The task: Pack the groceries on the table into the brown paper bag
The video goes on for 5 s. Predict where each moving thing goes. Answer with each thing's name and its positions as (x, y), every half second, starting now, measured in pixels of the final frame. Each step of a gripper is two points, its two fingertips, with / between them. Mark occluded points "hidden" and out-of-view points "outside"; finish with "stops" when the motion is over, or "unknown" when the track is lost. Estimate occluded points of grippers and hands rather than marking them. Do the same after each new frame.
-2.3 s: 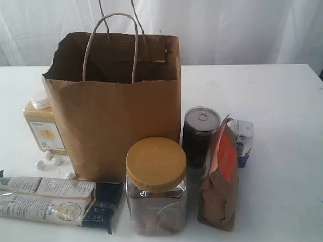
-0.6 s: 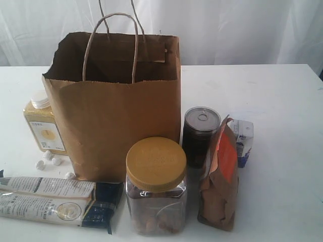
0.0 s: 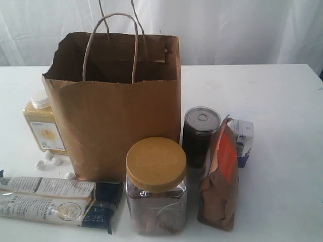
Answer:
robot's right gripper: outside outside outside outside (312, 224)/(313, 224) (294, 192)/(294, 192) (294, 115)/(294, 115) (230, 99)/(233, 92) (207, 121)/(220, 85) (198, 130)/(205, 92) (199, 138)/(208, 102)

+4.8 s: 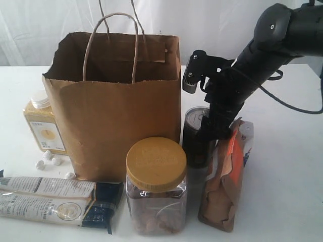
dark can with silver lid: (200, 137) (200, 137) (200, 136) (205, 107) (214, 59) (222, 12) (202, 12) (176, 24) (150, 37) (145, 44) (144, 46)
robot's right gripper: (199, 138)/(208, 102) (197, 142)/(207, 110) (198, 138)/(206, 112) (198, 135)/(208, 110) (199, 100)/(218, 77) outside outside outside (113, 7)/outside (121, 22)/outside (119, 23)/(150, 3)

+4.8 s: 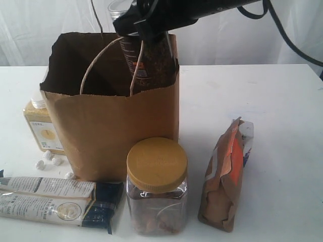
dark can with silver lid: (144, 46) (144, 46) (144, 46) (144, 53) hidden hidden hidden hidden hidden hidden hidden
robot's right gripper: (120, 24)/(149, 2) (119, 23)/(150, 3) (120, 23)/(150, 3) (120, 35)/(150, 16) (122, 36)/(152, 19) (119, 28)/(154, 12) (115, 16)/(154, 7) (235, 18)/outside outside outside outside

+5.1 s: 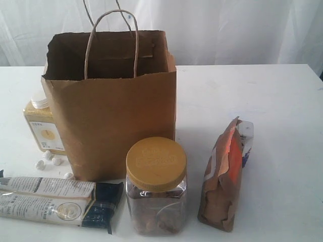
robot's left gripper: outside outside outside outside outside outside outside outside outside (22, 57)/(27, 65) (22, 25)/(46, 64)

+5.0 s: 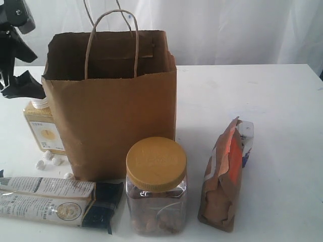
yellow millet bottle with white cap: (46, 125) (46, 125) (46, 125) (46, 125) (46, 125) (47, 125) (47, 122) (34, 122) (12, 123) (4, 76) (28, 7)
robot's left gripper: (22, 25)/(46, 64) (54, 58)/(58, 98) (55, 57)/(61, 97) (53, 56)/(59, 96) (47, 56)/(52, 96) (45, 68)/(51, 106) (44, 72)/(51, 97) (13, 79)/(34, 96) outside/(23, 88) outside outside

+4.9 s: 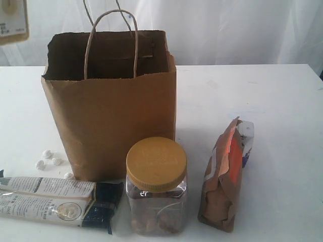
yellow millet bottle with white cap: (8, 10) (74, 2) (77, 16) (82, 28) (87, 40) (89, 54) (99, 78) (106, 78) (111, 68) hidden hidden
robot's left gripper: outside outside outside outside outside (77, 0)/(89, 4) (86, 33)/(97, 37) (89, 36)/(101, 38) (93, 23)/(107, 23) (94, 12)/(109, 6) (92, 11)/(113, 1)

